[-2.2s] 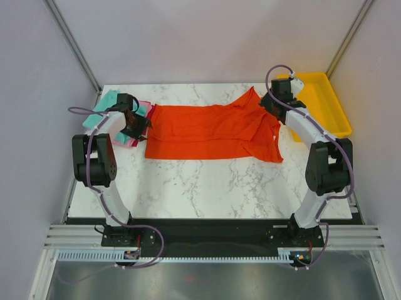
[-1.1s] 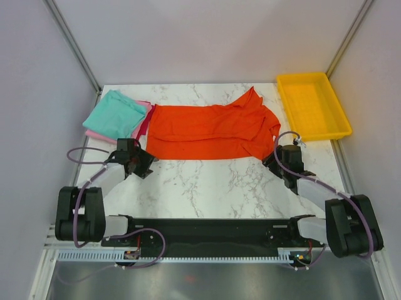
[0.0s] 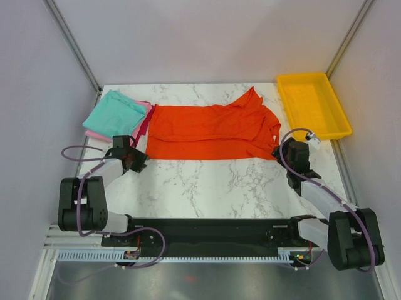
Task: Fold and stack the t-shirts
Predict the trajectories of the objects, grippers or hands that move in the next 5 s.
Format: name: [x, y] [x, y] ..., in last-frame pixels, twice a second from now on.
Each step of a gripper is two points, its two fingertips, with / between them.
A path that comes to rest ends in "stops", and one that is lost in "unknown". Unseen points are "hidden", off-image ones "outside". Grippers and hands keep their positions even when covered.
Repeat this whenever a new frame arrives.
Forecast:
orange t-shirt: [216, 130] [216, 130] [216, 130] [216, 133] [220, 134] [230, 138] [229, 138] [217, 117] [213, 99] [222, 138] [223, 150]
robot's left gripper: [145, 164]/[149, 158] [149, 158]/[150, 155] [149, 157]/[149, 157] [144, 159]/[144, 159] [144, 163]/[144, 163] [118, 121]/[118, 121] [128, 113]/[128, 113] [131, 59]/[131, 59] [149, 127]/[149, 127] [149, 159]/[149, 159] [139, 178]/[147, 162]
robot's right gripper: [275, 148]/[284, 155] [265, 152]/[273, 159] [275, 155]/[275, 156] [282, 152]/[282, 152] [285, 154]/[285, 154] [320, 109]/[320, 109] [314, 96]/[314, 96] [297, 54]/[297, 54] [278, 114]/[278, 114] [285, 154]/[285, 154] [288, 160]/[298, 171]

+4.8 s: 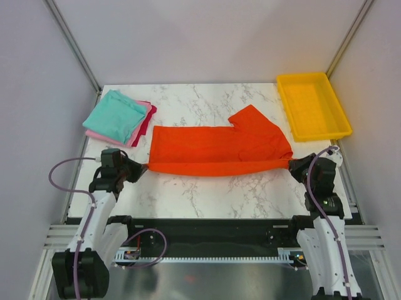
orange t-shirt: [222, 147] [223, 155] [223, 155] [223, 155] [223, 155] [223, 155] [223, 155] [223, 154] [224, 152] [224, 153] [225, 158]
robot's left gripper: [146, 167]/[146, 166] [132, 166]/[143, 149] [144, 140]/[154, 127] [156, 121]/[164, 111] [152, 119]/[162, 109] [152, 125]/[160, 118] [154, 126]/[157, 124] [156, 125]/[156, 125] [153, 116]/[153, 116] [151, 123]/[151, 123] [148, 138]/[148, 138]
robot's right gripper: [290, 161]/[291, 163] [290, 152]/[298, 160] [268, 117]/[277, 121] [253, 104]/[261, 107] [252, 105]/[255, 106] [255, 106]/[255, 106] [257, 106]/[257, 106] [265, 106]/[265, 106] [269, 96]/[269, 96] [271, 103]/[271, 103] [274, 119]/[274, 119]

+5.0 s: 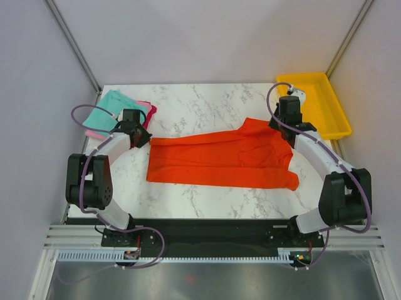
robot's left gripper: [148, 139]/[148, 139] [148, 136]/[148, 136] [149, 140]/[149, 140] [148, 147]/[148, 147] [141, 150]/[150, 139] [159, 145]/[168, 137] [161, 150]/[168, 142] [159, 150]/[165, 142] [166, 141]/[176, 134] [179, 144]/[188, 139] [179, 145]/[188, 140]
robot's right gripper: [275, 121]/[275, 121] [282, 128]/[282, 128] [282, 141]/[282, 141] [286, 152]/[288, 153] [280, 151]/[289, 157] [271, 134]/[282, 140] [281, 137]/[282, 138] [282, 144]/[288, 149] [273, 139]/[282, 145] [252, 147]/[260, 150] [250, 149]/[250, 149]

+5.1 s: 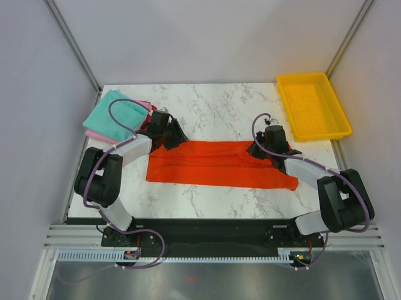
robot's left gripper: [179, 145]/[188, 140] [184, 144]/[194, 139] [193, 144]/[202, 141] [203, 146]/[213, 144] [214, 148]/[223, 147] [234, 154]/[242, 155] [245, 160]/[254, 162] [249, 159]/[256, 160] [252, 171]/[255, 173] [252, 173]/[257, 176] [251, 175]/[256, 179]
robot's right gripper: [248, 150]/[248, 150] [245, 155]/[254, 156] [246, 149]/[254, 150] [246, 152]/[247, 152] [245, 160]/[245, 160] [250, 160]/[256, 161] [273, 147]/[276, 149] [266, 153]/[266, 153] stops

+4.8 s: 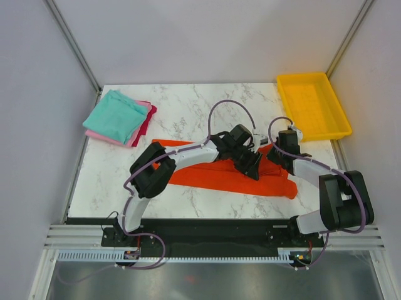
orange t-shirt: [222, 167] [222, 167] [222, 167] [222, 167] [216, 160] [204, 141] [201, 137] [203, 136] [204, 136] [221, 150] [232, 161]
robot's left gripper: [253, 176]/[258, 180] [229, 162]/[237, 165] [183, 142]/[193, 140] [177, 145]/[187, 143] [178, 143]/[187, 141] [184, 145]/[193, 143] [196, 148]/[206, 147] [204, 154]/[212, 157] [204, 155]/[204, 155] [241, 169]/[241, 169] [233, 172]/[248, 174]
robot's right gripper: [268, 155]/[268, 155] [269, 153]/[272, 155] [267, 158]/[279, 167] [265, 169]/[281, 183] [260, 155]/[276, 165] [230, 105]/[246, 110] [233, 103]/[251, 108] [243, 144]/[259, 151] [248, 130]/[263, 138] [265, 130]/[279, 142] [270, 134]/[284, 146]

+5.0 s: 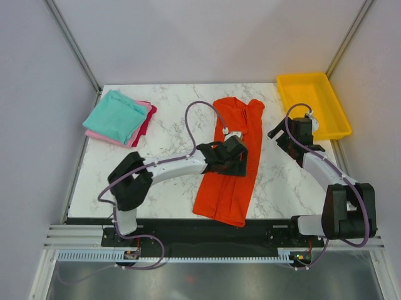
orange t-shirt: [232, 161] [232, 161] [232, 161] [225, 162] [220, 158] [219, 156] [219, 156] [219, 156] [218, 154] [217, 151] [214, 147]
robot's left gripper: [230, 172]/[246, 174] [192, 189]/[206, 190] [199, 196]/[203, 196] [200, 204]/[200, 204] [199, 202]/[203, 202] [188, 170]/[198, 167] [186, 125]/[192, 121] [188, 111]/[192, 108] [192, 105]/[192, 105] [194, 96]/[194, 96] [196, 97]/[202, 91]
robot's right gripper: [270, 134]/[283, 146] [257, 156]/[271, 165] [251, 141]/[265, 147] [238, 121]/[250, 127] [221, 107]/[231, 112] [221, 106]/[233, 112] [230, 105]/[241, 112] stops

